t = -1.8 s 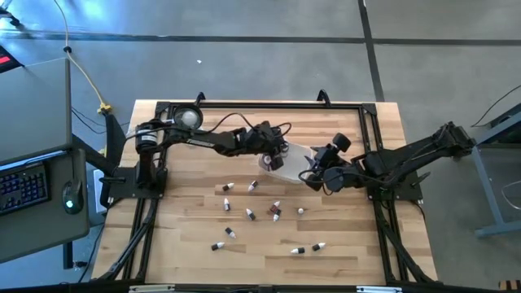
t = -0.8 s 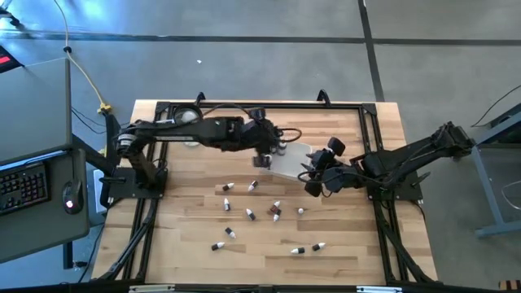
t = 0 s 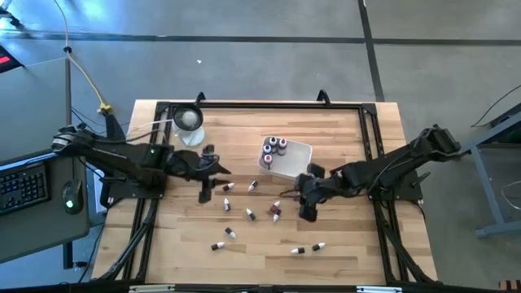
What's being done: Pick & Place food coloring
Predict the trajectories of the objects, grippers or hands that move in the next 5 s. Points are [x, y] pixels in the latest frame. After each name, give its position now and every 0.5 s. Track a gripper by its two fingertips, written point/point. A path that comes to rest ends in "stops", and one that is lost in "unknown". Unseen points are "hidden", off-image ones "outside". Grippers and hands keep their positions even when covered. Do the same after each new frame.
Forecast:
robot's right gripper: [294, 200]/[296, 193] [296, 211]/[298, 204] [299, 213]/[302, 206] [299, 213]/[301, 206] [299, 212]/[301, 206] [283, 214]/[283, 212] [271, 164]/[272, 162] [287, 153]/[289, 151] [284, 158]/[287, 153] [273, 205]/[272, 198] [277, 221]/[275, 215]

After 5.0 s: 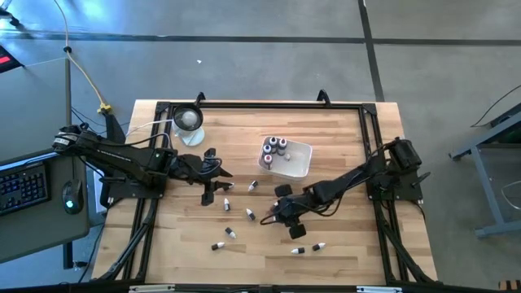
small red food coloring bottle: [274, 207] hidden hidden hidden hidden hidden [278, 163] stops
small dark food coloring bottle: hidden hidden hidden hidden [282, 195] hidden hidden [282, 196] [272, 196] hidden hidden
robot's right gripper: [277, 221]/[275, 215] [277, 216]/[275, 210] [266, 198]/[266, 196] [273, 159]/[274, 157] [274, 161]/[276, 156] [280, 206]/[278, 199] [283, 201]/[281, 192] [286, 200]/[284, 193] [275, 198]/[275, 196] [276, 157]/[277, 155] [281, 161]/[282, 158]

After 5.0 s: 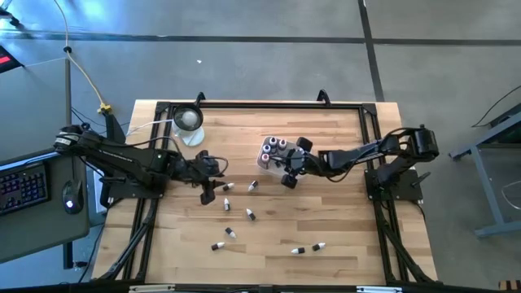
small dark food coloring bottle: [228, 186] hidden hidden [258, 181] hidden [296, 167] stops
robot's left gripper: [224, 177]/[225, 183] [224, 183]/[227, 189] [225, 187]/[227, 191] [250, 184]/[251, 187] [281, 167]/[281, 170] [282, 162]/[284, 169] [256, 160]/[256, 169] [239, 176]/[240, 183] stops
robot's right gripper: [280, 161]/[282, 157] [277, 163]/[280, 155] [272, 170]/[274, 161] [295, 176]/[297, 166] [295, 176]/[298, 167] [297, 186]/[299, 177] [292, 210]/[291, 201] [284, 229]/[282, 220] [299, 260]/[297, 251] [302, 257]/[300, 248] [309, 249]/[307, 239]

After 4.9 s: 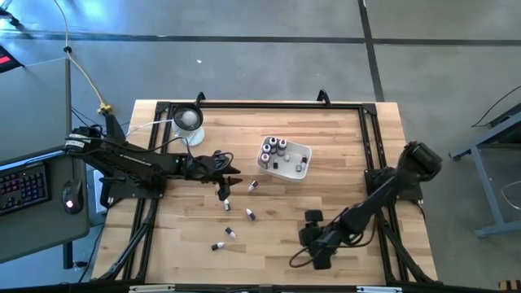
robot's left gripper: [241, 174]/[242, 180] [241, 174]/[242, 181] [241, 174]/[242, 181] [241, 173]/[242, 180] [241, 175]/[242, 182] [241, 170]/[243, 177] [251, 179]/[253, 185] [254, 181]/[257, 187] [255, 184]/[256, 186] [269, 186]/[269, 189] [280, 161]/[281, 163]
robot's right gripper: [303, 249]/[302, 239] [316, 251]/[314, 241] [314, 246]/[313, 240] [274, 195]/[275, 192] [272, 163]/[273, 159] [272, 167]/[275, 159] [291, 210]/[291, 202] [320, 238]/[321, 230] [332, 250]/[333, 242] [330, 246]/[332, 239] [327, 241]/[327, 239]

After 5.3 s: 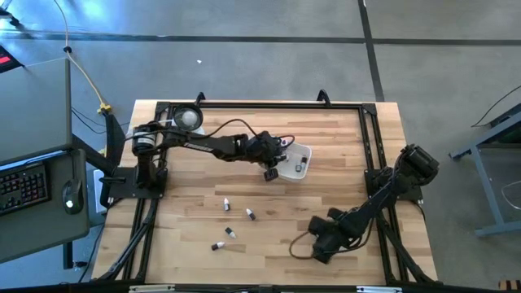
small dark food coloring bottle: hidden hidden [293, 162] hidden hidden hidden [282, 168] stops
small dark food coloring bottle: [227, 204] [227, 204] [227, 204] [227, 204] [227, 204] [230, 204] [236, 203] [244, 197] [254, 188] [262, 181] hidden
robot's left gripper: [281, 156]/[281, 159] [276, 153]/[277, 161] [247, 150]/[247, 159] [228, 186]/[228, 194] [225, 193]/[225, 201] [228, 197]/[226, 205] [232, 200]/[230, 207] [237, 200]/[235, 208] [238, 199]/[238, 201] [267, 170]/[268, 174] [283, 158]/[283, 162]
robot's right gripper: [319, 235]/[320, 233] [298, 210]/[299, 208] [292, 162]/[293, 160] [287, 163]/[289, 160] [282, 168]/[284, 162] [269, 190]/[271, 184] [270, 189]/[271, 182] [259, 210]/[260, 204] [260, 212]/[260, 206] [302, 190]/[305, 184] [317, 184]/[320, 178]

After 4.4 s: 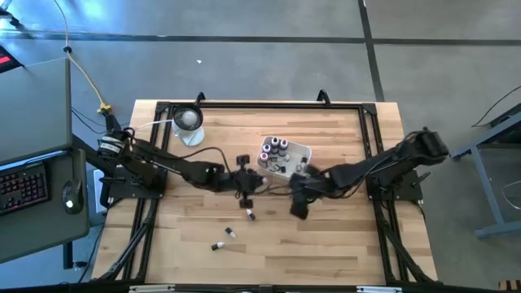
small dark food coloring bottle: [262, 181] hidden hidden hidden hidden [281, 161] stops
robot's left gripper: [262, 178]/[262, 182] [281, 160]/[281, 164] [282, 158]/[283, 162] [280, 161]/[280, 164] [279, 160]/[280, 166] [259, 161]/[260, 167] [223, 169]/[225, 176] [217, 177]/[219, 184] stops
robot's right gripper: [290, 198]/[292, 192] [317, 183]/[320, 178] [315, 183]/[319, 177] [314, 185]/[317, 179] [313, 185]/[316, 179] [302, 177]/[306, 172] [261, 208]/[262, 201] [252, 214]/[254, 208] [250, 215]/[251, 208] [244, 225]/[243, 219] [244, 222]/[244, 219]

